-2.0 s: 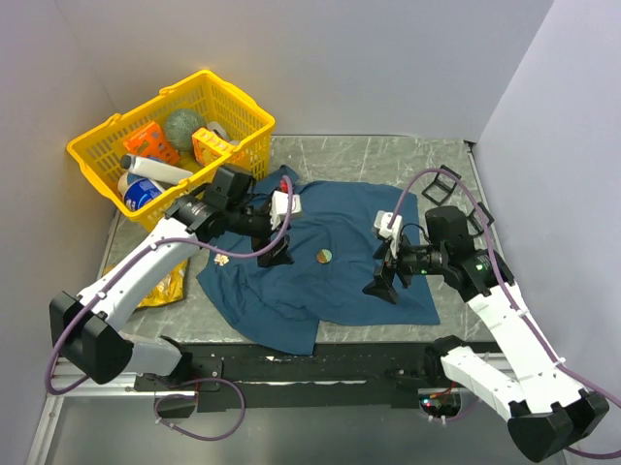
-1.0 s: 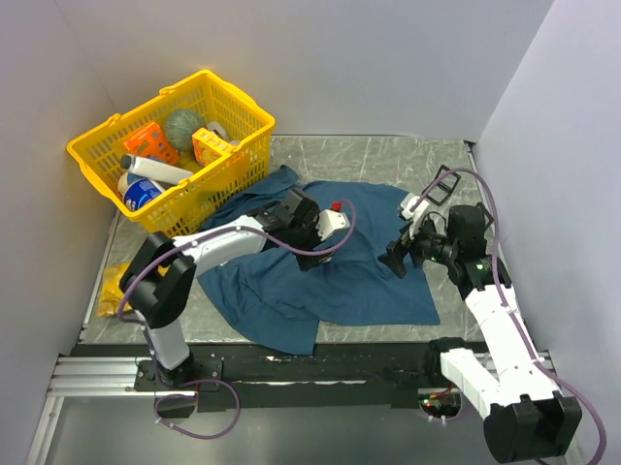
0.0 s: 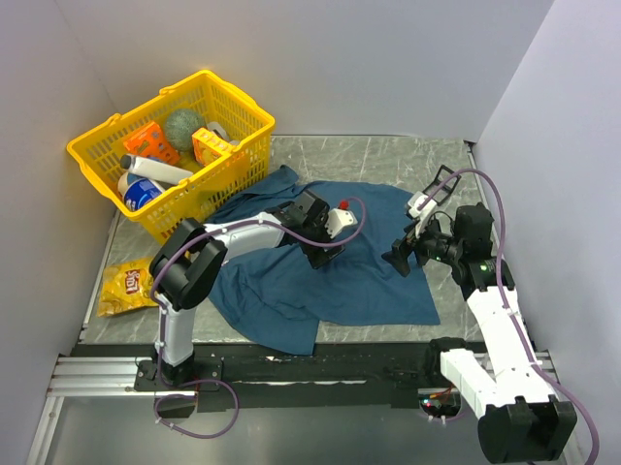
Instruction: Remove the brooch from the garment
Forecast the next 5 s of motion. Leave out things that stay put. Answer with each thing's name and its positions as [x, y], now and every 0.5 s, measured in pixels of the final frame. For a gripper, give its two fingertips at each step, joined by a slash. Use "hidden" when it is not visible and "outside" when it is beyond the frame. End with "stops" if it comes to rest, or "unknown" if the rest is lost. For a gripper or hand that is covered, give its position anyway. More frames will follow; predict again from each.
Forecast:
robot's left gripper: [315, 238]/[327, 263] [317, 243]/[326, 263] [320, 249]/[327, 264] [321, 251]/[327, 264] [322, 252]/[327, 263] [323, 255]/[327, 265] [324, 256]/[327, 266] stops
robot's right gripper: [382, 254]/[403, 230] [382, 255]/[403, 230] [382, 255]/[403, 230] [382, 255]/[403, 230] [382, 256]/[403, 231] [381, 258]/[400, 232] [365, 271]/[377, 240] [348, 261]/[351, 242] [340, 264]/[342, 247] [336, 263]/[338, 248] [333, 267]/[335, 253]

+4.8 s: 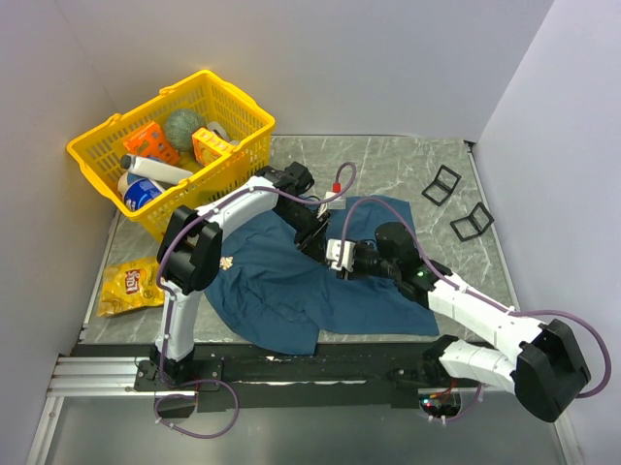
round brooch: hidden hidden hidden [324, 267] [327, 266] [332, 267] [335, 268] [341, 264] [348, 261] [346, 264] [346, 266]
blue T-shirt: [314, 265] [314, 266] [314, 266] [314, 268] [315, 270] [316, 272] [317, 273] [321, 274] stops
gold leaf-shaped brooch: [225, 263] [226, 263] [226, 263] [226, 263] [228, 264] [230, 265] [233, 267] [239, 271] [244, 273] stops
robot's left gripper: [327, 259]/[327, 265] [327, 259]/[326, 265] [326, 259]/[326, 265] [325, 247]/[326, 260] [312, 224]/[316, 248] [301, 236]/[307, 263] [304, 235]/[310, 263] [310, 229]/[314, 258] [324, 237]/[324, 267] [338, 235]/[339, 261] [342, 237]/[343, 260]
robot's right gripper: [334, 266]/[336, 251] [331, 265]/[332, 259] [331, 265]/[331, 262] [331, 265]/[331, 264] [334, 268]/[334, 267] [340, 268]/[341, 267] [341, 270]/[341, 270] [347, 267]/[347, 267] [355, 263]/[355, 263] [352, 266]/[352, 265] [353, 268]/[353, 268]

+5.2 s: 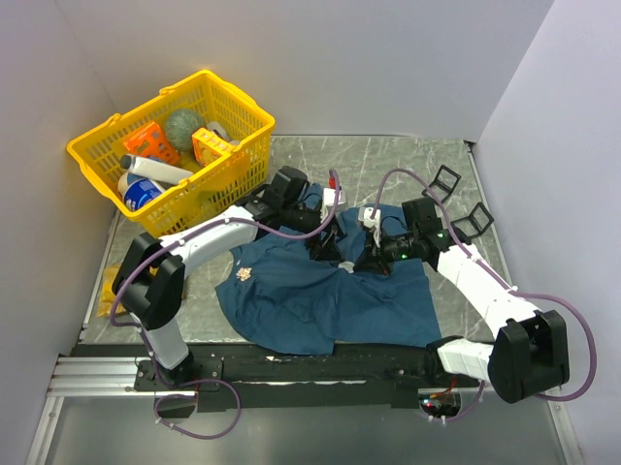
robot's left gripper: [343, 236]/[344, 259] [345, 238]/[347, 261] [345, 242]/[347, 262] [346, 250]/[346, 266] [346, 258]/[346, 270] [347, 261]/[346, 267] [348, 265]/[348, 265] [351, 262]/[351, 262] stops
robot's right gripper: [353, 268]/[353, 268] [353, 268]/[353, 268] [353, 268]/[353, 268] [354, 269]/[354, 269] [354, 269]/[354, 268] [354, 269]/[354, 268] [354, 269]/[355, 265] [360, 261]/[364, 248] [357, 261]/[362, 248] [357, 259]/[359, 251] [355, 260]/[356, 255]

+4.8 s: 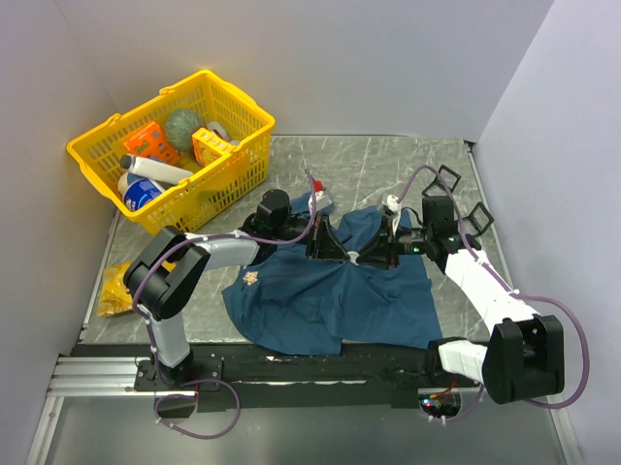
robot's left gripper: [349, 258]/[349, 258] [349, 260]/[349, 260] [350, 254]/[350, 263] [348, 245]/[352, 259] [353, 254]/[358, 272] [353, 260]/[358, 277] [355, 266]/[355, 266] [355, 261]/[355, 261] [349, 249]/[352, 258] [341, 234]/[347, 252] [345, 238]/[350, 257]
robot's right gripper: [355, 260]/[356, 254] [355, 259]/[355, 259] [356, 259]/[356, 259] [362, 255]/[362, 255] [366, 253]/[366, 253] [366, 253]/[366, 253] [366, 254]/[366, 254] [369, 254]/[369, 254] [369, 253]/[369, 253] [370, 256]/[370, 256] [368, 259]/[368, 259]

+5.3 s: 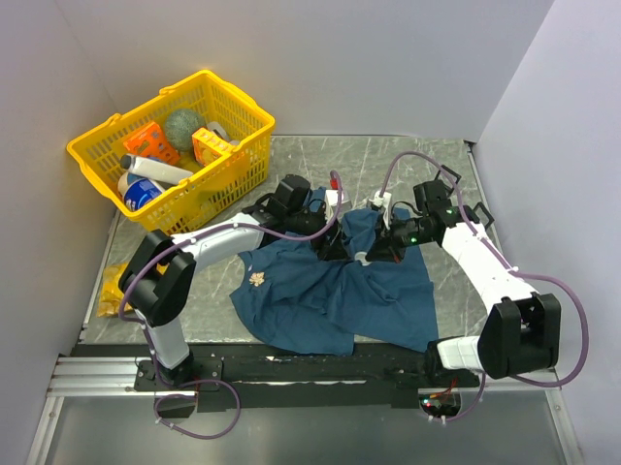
robot's left gripper: [346, 238]/[350, 257] [346, 242]/[350, 261] [344, 239]/[348, 260] [349, 239]/[353, 260] [363, 241]/[367, 259] [366, 247]/[369, 258] [366, 246]/[370, 257] [364, 242]/[368, 256] stops

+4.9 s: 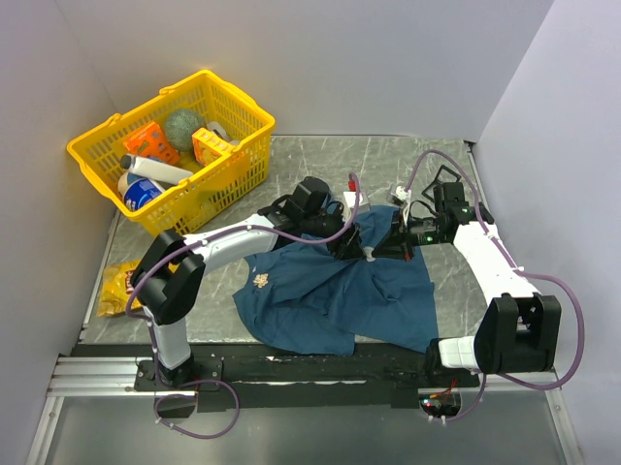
robot's left gripper: [360, 241]/[364, 255] [360, 242]/[364, 255] [359, 242]/[365, 257] [360, 245]/[365, 260] [360, 247]/[366, 260] [361, 247]/[366, 261] [362, 252]/[365, 260] [364, 256]/[365, 259] [360, 251]/[363, 257] [357, 245]/[361, 254] [357, 239]/[362, 250]

